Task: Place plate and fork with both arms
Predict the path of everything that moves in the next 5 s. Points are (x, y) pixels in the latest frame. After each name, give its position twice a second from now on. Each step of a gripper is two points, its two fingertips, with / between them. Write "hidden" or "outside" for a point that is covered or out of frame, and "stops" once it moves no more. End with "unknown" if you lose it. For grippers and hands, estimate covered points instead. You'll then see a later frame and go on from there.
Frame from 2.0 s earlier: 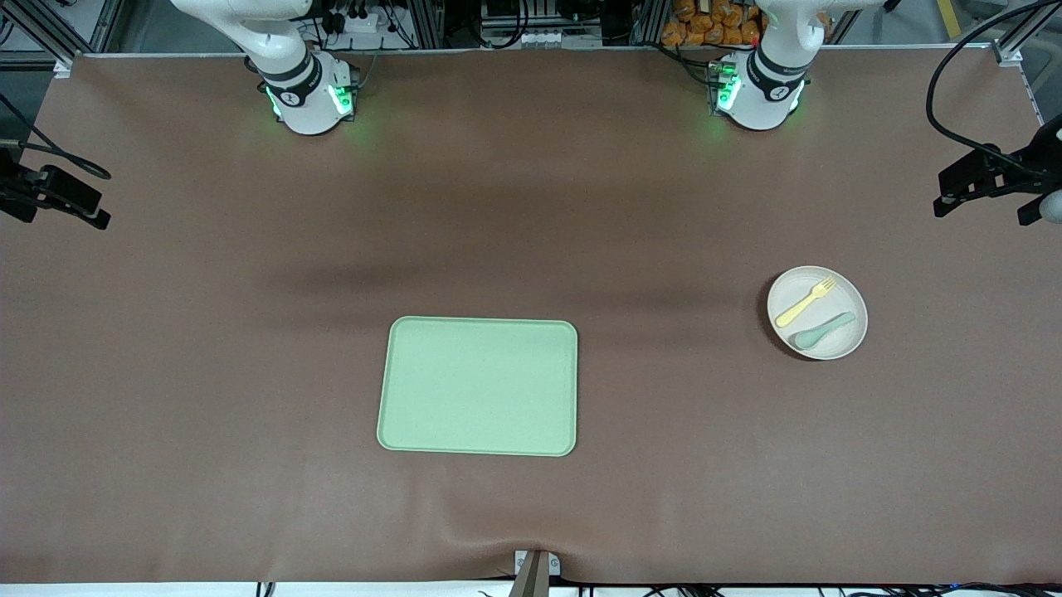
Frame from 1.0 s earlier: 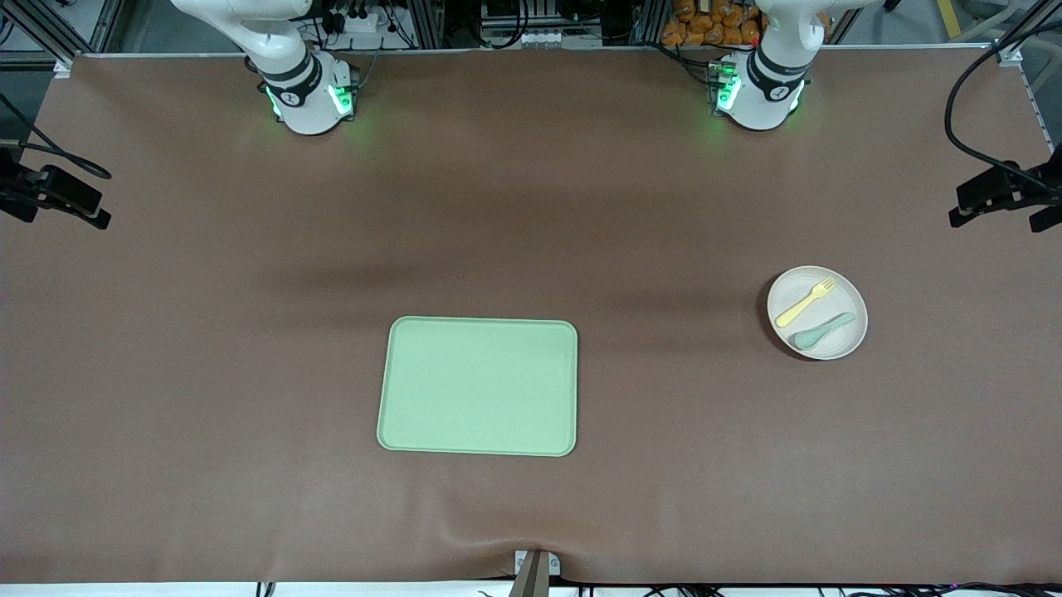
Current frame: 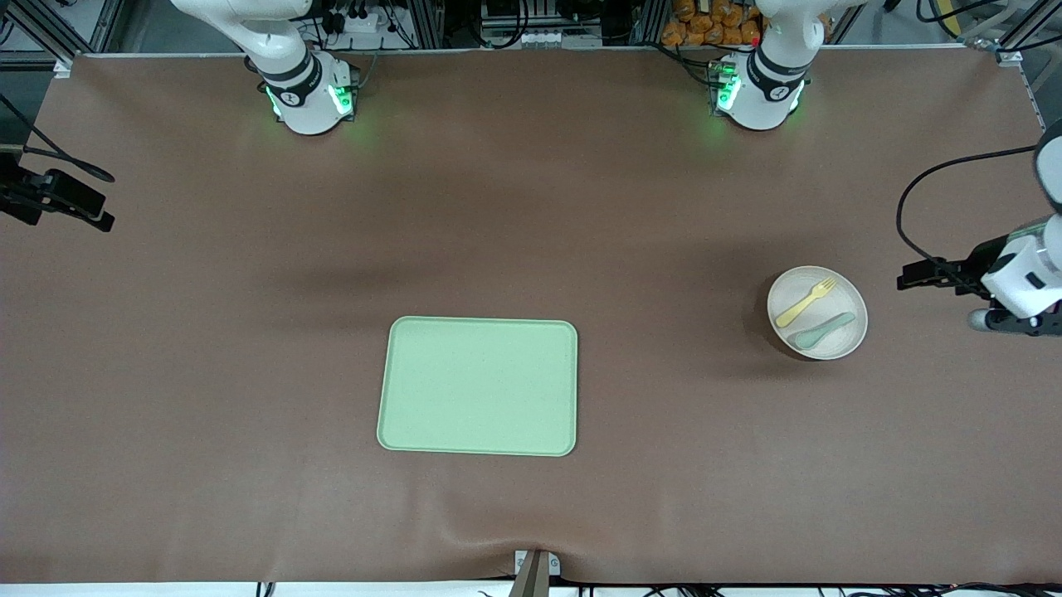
round beige plate: (816, 312) (816, 312) (816, 312) (816, 312) (816, 312) (816, 312) (816, 312) (816, 312) (823, 313) (828, 316) (828, 333)
yellow fork: (806, 302) (806, 302) (806, 302) (806, 302) (806, 302) (806, 302) (806, 302) (806, 302) (812, 303) (815, 306) (808, 326)
pale green spoon: (821, 332) (821, 332) (821, 332) (821, 332) (821, 332) (821, 332) (821, 332) (821, 332) (831, 331) (840, 332) (844, 347)
robot's left gripper: (901, 285)/(955, 290) (881, 301)/(928, 316) (863, 335)/(903, 361) (846, 348)/(884, 376) (841, 340)/(877, 367) (838, 335)/(874, 362) (839, 335)/(868, 358) (839, 336)/(864, 355) (850, 339)/(855, 343) (877, 334)/(879, 335) (877, 342)/(879, 342)

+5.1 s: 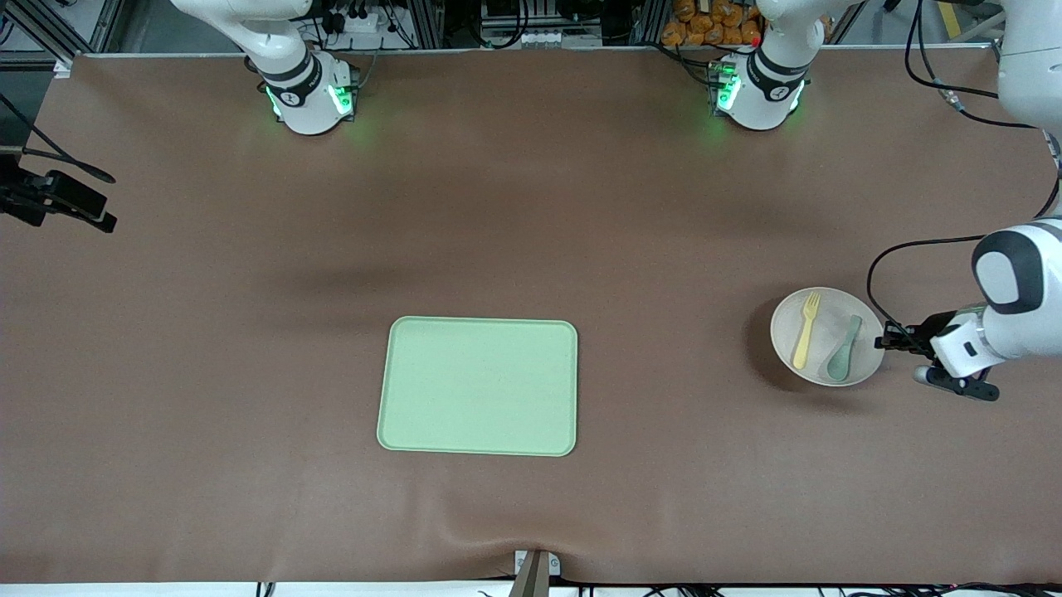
round beige plate: (828, 337) (804, 359) (713, 370) (618, 373) (571, 377) (524, 380) (505, 382) stops
yellow fork: (806, 330) (783, 354) (695, 367) (602, 371) (556, 375) (510, 379) (492, 380) stops
pale green spoon: (845, 350) (823, 369) (734, 379) (639, 381) (591, 383) (543, 386) (523, 387) stops
robot's left gripper: (879, 344)/(881, 345) (866, 357)/(868, 357) (768, 367)/(770, 367) (648, 361)/(650, 361) (583, 372)/(586, 372) (562, 371)/(564, 370) (547, 370)/(549, 370) (540, 374)/(546, 374) (525, 390)/(561, 389) (589, 418)/(635, 412) (692, 393)/(745, 384)
robot's right gripper: (45, 220)/(111, 226) (45, 220)/(111, 226) (44, 220)/(110, 226) (45, 220)/(111, 226) (56, 231)/(121, 236) (93, 262)/(152, 268) (172, 301)/(221, 305) (269, 346)/(319, 350) (358, 377)/(407, 377) (444, 381)/(486, 376) (455, 390)/(486, 385)

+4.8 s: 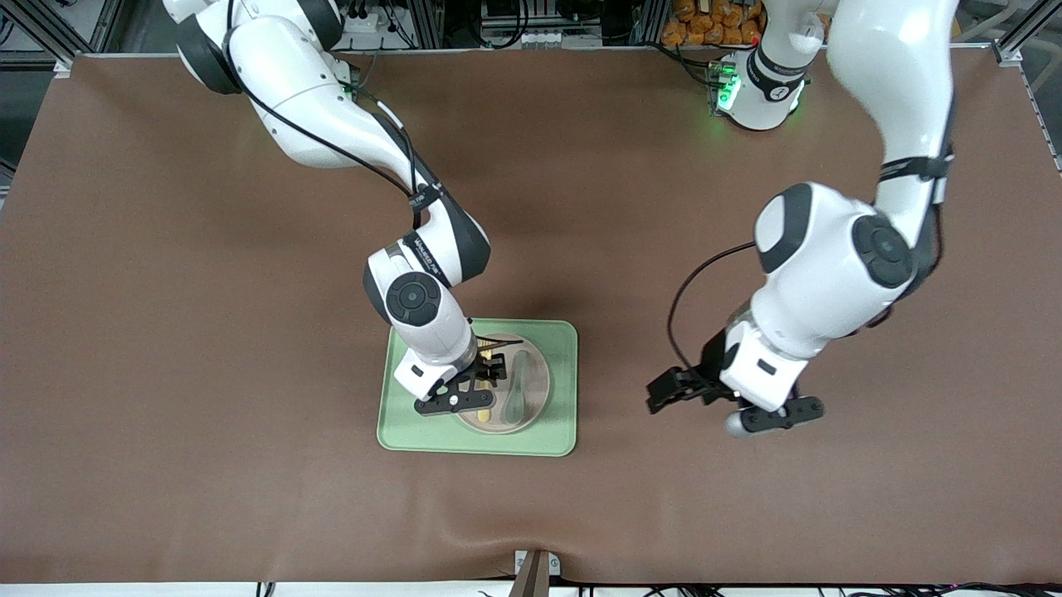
yellow fork: (484, 381) (484, 381) (484, 381) (484, 381) (486, 386) (445, 399) (421, 395) stops
robot's left gripper: (650, 408)/(699, 399) (778, 358)/(834, 346) (840, 293)/(901, 281) (857, 250)/(923, 244) (880, 231)/(950, 231) (892, 208)/(963, 214) (906, 197)/(981, 203) (915, 196)/(992, 201) stops
robot's right gripper: (457, 387)/(493, 382) (457, 388)/(484, 384) (471, 380)/(493, 377) (476, 378)/(491, 376) (478, 382)/(485, 381) (442, 395)/(450, 394) (410, 392)/(417, 391) (407, 387)/(424, 386) (373, 395)/(420, 392) (301, 388)/(352, 389) (239, 350)/(296, 348)

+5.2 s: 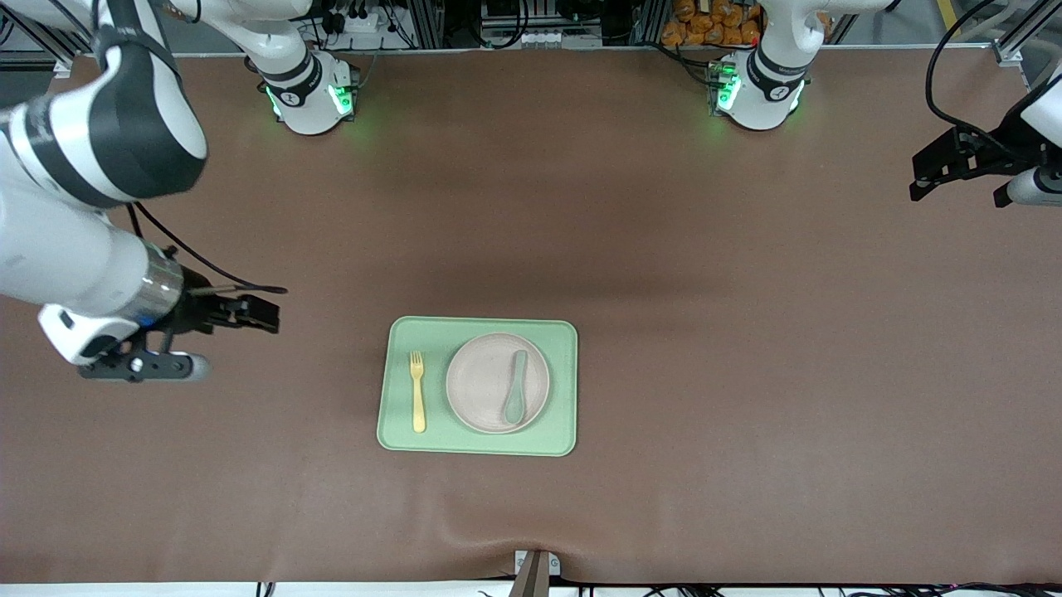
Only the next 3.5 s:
robot's right gripper: (214, 327)/(274, 327) (118, 261)/(183, 262) (109, 237)/(174, 239) (81, 224)/(153, 227) stops

